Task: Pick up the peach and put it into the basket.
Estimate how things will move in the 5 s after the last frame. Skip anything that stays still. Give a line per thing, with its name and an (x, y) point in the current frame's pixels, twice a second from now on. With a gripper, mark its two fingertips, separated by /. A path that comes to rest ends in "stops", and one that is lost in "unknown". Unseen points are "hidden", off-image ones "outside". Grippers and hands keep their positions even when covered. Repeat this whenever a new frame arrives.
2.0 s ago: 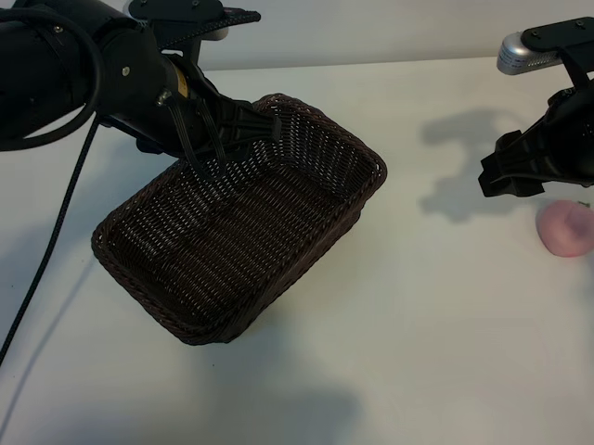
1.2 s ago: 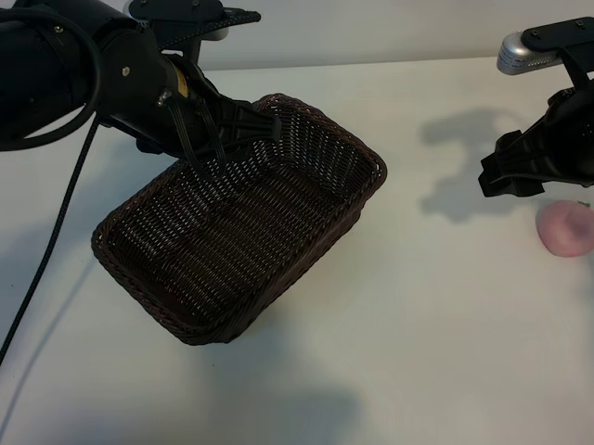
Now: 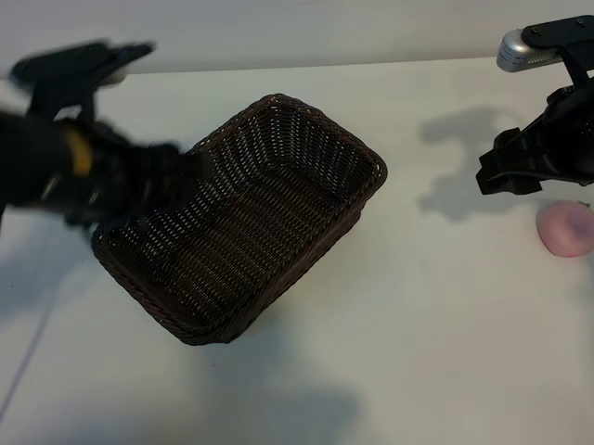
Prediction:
dark brown wicker basket: (241, 219) (241, 219) (241, 219) (241, 219) (241, 219) (241, 219) (242, 220) (247, 223) (269, 227) (298, 228) (297, 205)
robot's left gripper: (134, 204)/(187, 194) (116, 271)/(158, 243) (91, 247)/(125, 214) (59, 275)/(95, 241) (97, 286)/(128, 252) (140, 290)/(169, 257) (145, 300)/(174, 269) (152, 295)/(172, 273) (168, 287)/(187, 266) (191, 266)/(208, 246) (173, 229)/(189, 207)
robot's right gripper: (507, 177)/(553, 169) (507, 179)/(553, 171) (506, 180)/(552, 173) (507, 184)/(553, 176) (507, 185)/(553, 177) (507, 189)/(553, 181) stops

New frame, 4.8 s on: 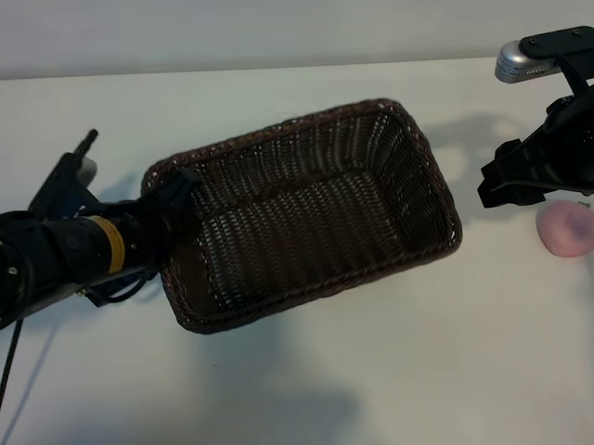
dark brown wicker basket: (302, 216) (288, 183) (298, 166) (313, 155) (331, 174) (341, 190) (342, 192) (349, 192) (357, 193) stops
robot's left gripper: (182, 240)/(198, 219) (165, 209)/(180, 188) (159, 164)/(176, 146) (194, 155)/(211, 138) (218, 178)/(235, 162) (230, 192)/(247, 177) (231, 192)/(248, 177) (232, 192)/(249, 177) (234, 187)/(256, 166) (219, 162)/(245, 138) (209, 135)/(238, 113)

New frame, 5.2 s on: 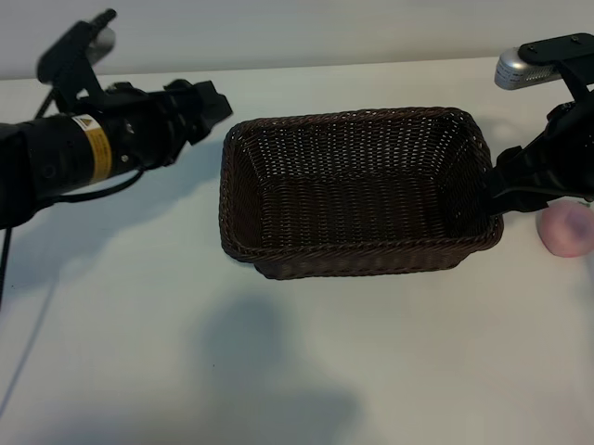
robot's left gripper: (196, 123)/(227, 103) (114, 73)/(148, 52) outside/(22, 32) outside outside outside outside outside outside outside outside
robot's right gripper: (510, 199)/(555, 190) (510, 202)/(556, 194) (510, 202)/(556, 194) (510, 202)/(556, 194) (510, 204)/(556, 196) (510, 205)/(556, 196) (512, 209)/(557, 200) (513, 213)/(558, 204) (513, 215)/(559, 206) stops

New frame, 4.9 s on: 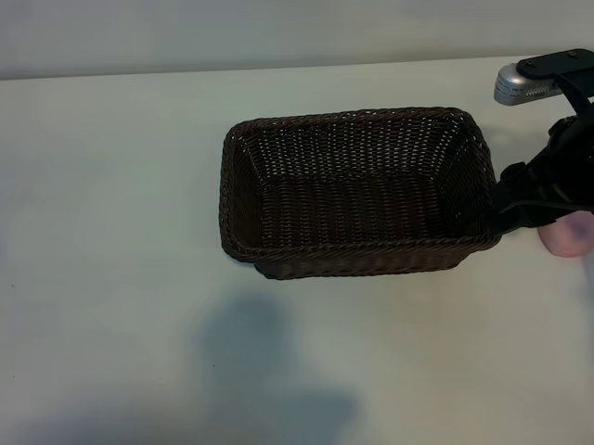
robot's right gripper: (514, 218)/(560, 209) (515, 218)/(561, 209) (511, 202)/(557, 194) (509, 194)/(555, 186) stops

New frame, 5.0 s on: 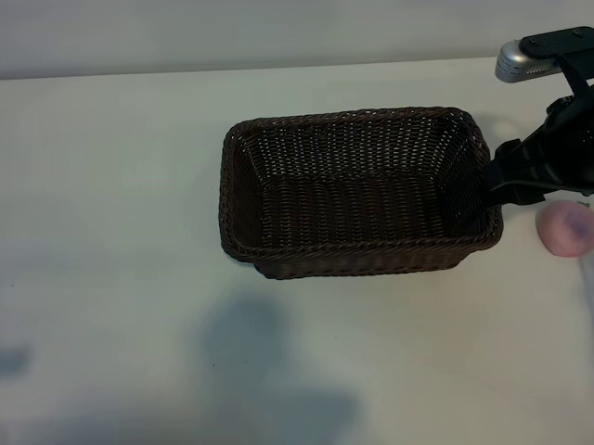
robot's right gripper: (508, 190)/(554, 183) (508, 190)/(554, 182) (508, 190)/(554, 182) (506, 171)/(552, 163) (505, 153)/(552, 146) (507, 164)/(553, 157) (560, 164)/outside (576, 187)/outside (577, 211)/outside (569, 229)/outside outside

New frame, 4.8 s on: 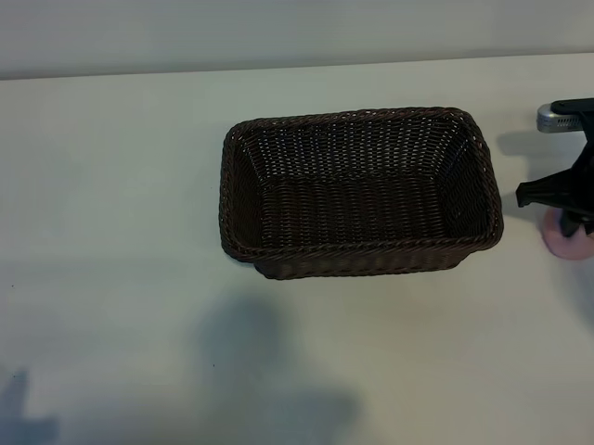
pink peach: (572, 232) (579, 223) (551, 202) (513, 177) (433, 166) (399, 187) (390, 201) (382, 210) (375, 220) stops
robot's right gripper: (588, 233)/outside outside outside (555, 159)/(559, 158) (448, 139)/(451, 138) (421, 169)/(424, 167) (412, 179)/(416, 177) (403, 183)/(425, 174) (398, 182)/(433, 168) (432, 129)/(477, 116) (578, 105)/outside

